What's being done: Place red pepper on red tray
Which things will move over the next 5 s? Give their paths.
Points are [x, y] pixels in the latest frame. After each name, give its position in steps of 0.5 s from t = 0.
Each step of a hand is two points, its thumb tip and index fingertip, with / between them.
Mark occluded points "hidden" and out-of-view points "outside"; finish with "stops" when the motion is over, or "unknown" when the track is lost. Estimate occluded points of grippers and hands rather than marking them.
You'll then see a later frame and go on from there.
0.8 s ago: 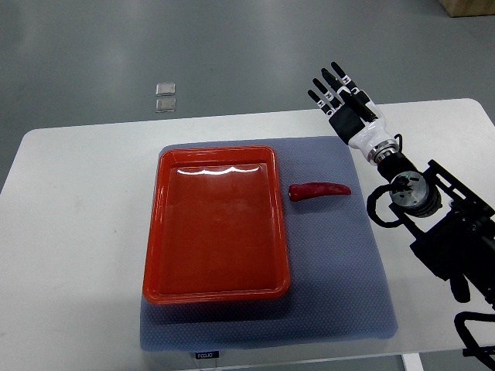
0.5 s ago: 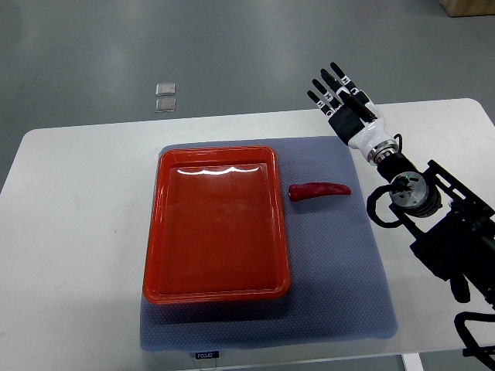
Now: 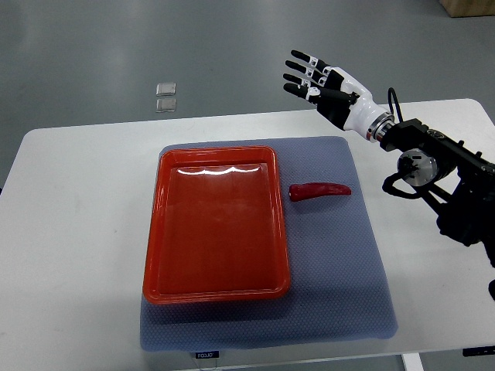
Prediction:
red pepper: [319, 191] [319, 191] [319, 191] [323, 189] [327, 187] [314, 188] [275, 192] [237, 196] [223, 202] [226, 209] [227, 209]
black and white robot hand: [309, 92]/[292, 53] [309, 148]/[288, 107] [309, 203]/[283, 162] [316, 200]/[295, 168] [322, 196]/[306, 174] [311, 196]/[298, 179] [273, 200]/[259, 184] [234, 205]/[221, 188] [223, 213]/[204, 187] [227, 211]/[204, 172] [224, 170]/[210, 122]

